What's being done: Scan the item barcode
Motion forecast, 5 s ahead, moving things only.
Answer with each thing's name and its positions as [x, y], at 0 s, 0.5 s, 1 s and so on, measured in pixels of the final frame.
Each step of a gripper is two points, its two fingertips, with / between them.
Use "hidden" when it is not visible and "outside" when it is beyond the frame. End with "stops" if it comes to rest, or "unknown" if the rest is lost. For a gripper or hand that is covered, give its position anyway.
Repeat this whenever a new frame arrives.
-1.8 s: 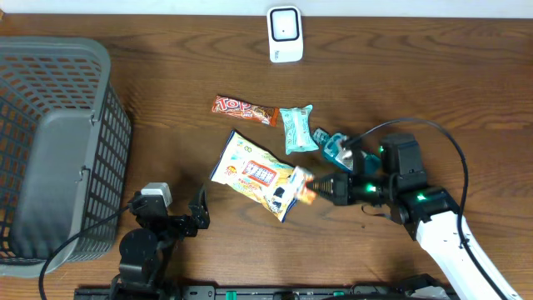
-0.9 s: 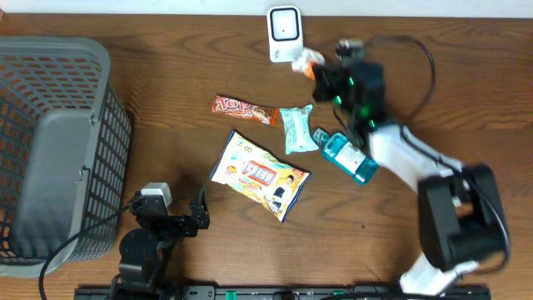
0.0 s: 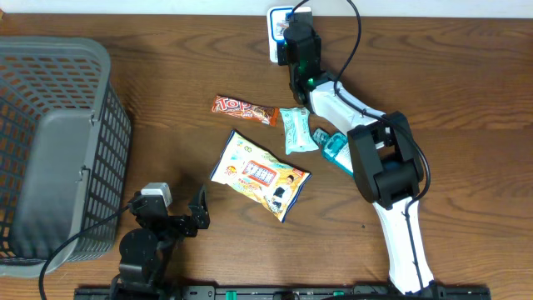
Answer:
small orange and white box: hidden hidden hidden [512, 154] [527, 163] hidden hidden hidden [529, 164] stops
robot's right gripper: [296, 30]/[296, 30] [321, 34]/[322, 34] [469, 79]/[469, 79] [530, 159]/[531, 159] outside [457, 64]/[493, 85] [318, 115]/[348, 102] [323, 139]/[344, 127] [314, 136]/[338, 126] [309, 146]/[330, 126] [309, 159]/[321, 144]

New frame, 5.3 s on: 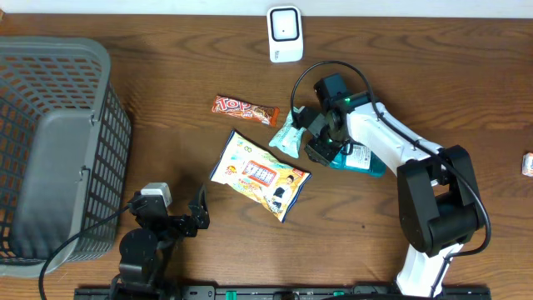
blue mouthwash bottle: [352, 157] [357, 161] [360, 166] [360, 166] [360, 169] [347, 152] [331, 127] [321, 104] [317, 97] [317, 102] [317, 107]
robot's right gripper: [312, 158]/[324, 144] [321, 159]/[333, 145] [319, 155]/[327, 145] [322, 157]/[337, 142] [334, 153]/[339, 149] [323, 131]/[329, 127] [315, 89]/[322, 86] [313, 78]/[320, 76] [315, 69]/[323, 67] [317, 78]/[323, 76] [292, 85]/[328, 71]

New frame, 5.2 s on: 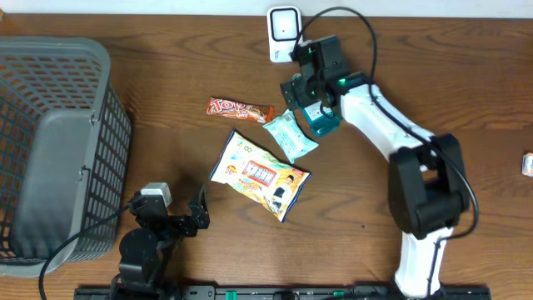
blue mouthwash bottle: [316, 109] [316, 107] [319, 109] [324, 107] [342, 97] [362, 111] [339, 104] [332, 101] [328, 102] [328, 100] [323, 95]
robot's right gripper: [283, 93]/[316, 79] [290, 95]/[321, 83] [298, 94]/[315, 87] [300, 92]/[319, 85] [311, 82]/[333, 73] [335, 92]/[361, 79] [317, 92]/[340, 82] [317, 83]/[341, 77] [317, 84]/[340, 78] [316, 83]/[341, 77] [310, 80]/[338, 72]

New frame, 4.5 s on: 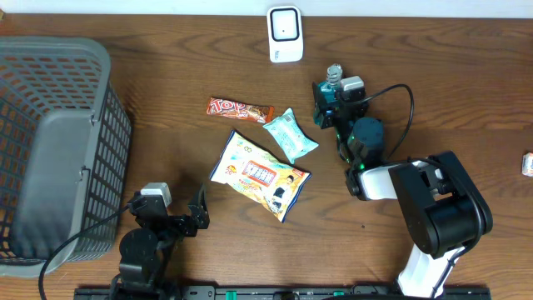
blue mouthwash bottle: [328, 100] [323, 95] [318, 96] [318, 96] [318, 96] [319, 97] [327, 115] [330, 126] [331, 133] stops
robot's right gripper: [316, 83]/[341, 77] [310, 80]/[338, 72] [308, 76]/[340, 67] [300, 91]/[334, 79] [290, 44]/[326, 28] [291, 75]/[314, 64] [302, 85]/[310, 81] [308, 108]/[326, 99] [302, 123]/[334, 108] [301, 128]/[333, 109] [315, 128]/[338, 116]

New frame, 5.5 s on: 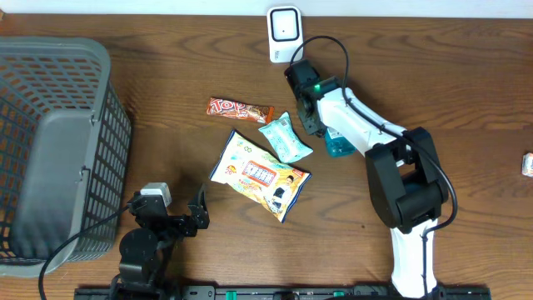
blue mouthwash bottle: [333, 129] [326, 127] [316, 132] [317, 133] [323, 132] [322, 134] [321, 129] [323, 92] [321, 66] [300, 85] [280, 104]
robot's right gripper: [318, 122]/[334, 115] [309, 123]/[324, 115] [297, 135]/[309, 128] [318, 137]/[326, 131] [309, 144]/[328, 130] [314, 152]/[334, 138] [328, 145]/[334, 141] [341, 90]/[346, 87] [328, 59]/[333, 57] [286, 61]/[289, 56] [291, 109]/[294, 102]

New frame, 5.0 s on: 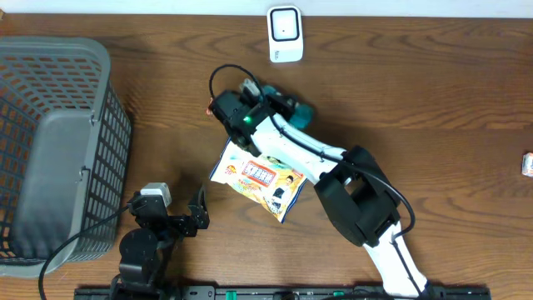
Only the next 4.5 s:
blue mouthwash bottle: [280, 104] [290, 131] [306, 143] [317, 143] [328, 139] [338, 133] [341, 133] [341, 122] [340, 115] [340, 114]
light teal wipes packet: hidden [288, 140] [287, 141] [283, 138] [277, 134] stops
robot's right gripper: [291, 109]/[294, 102] [284, 155]/[288, 148] [310, 151]/[317, 150] [318, 145]/[325, 149] [317, 144]/[320, 151] [333, 131]/[333, 143] [333, 112]/[336, 146] [328, 104]/[340, 138] [325, 99]/[350, 128] [342, 79]/[362, 110]

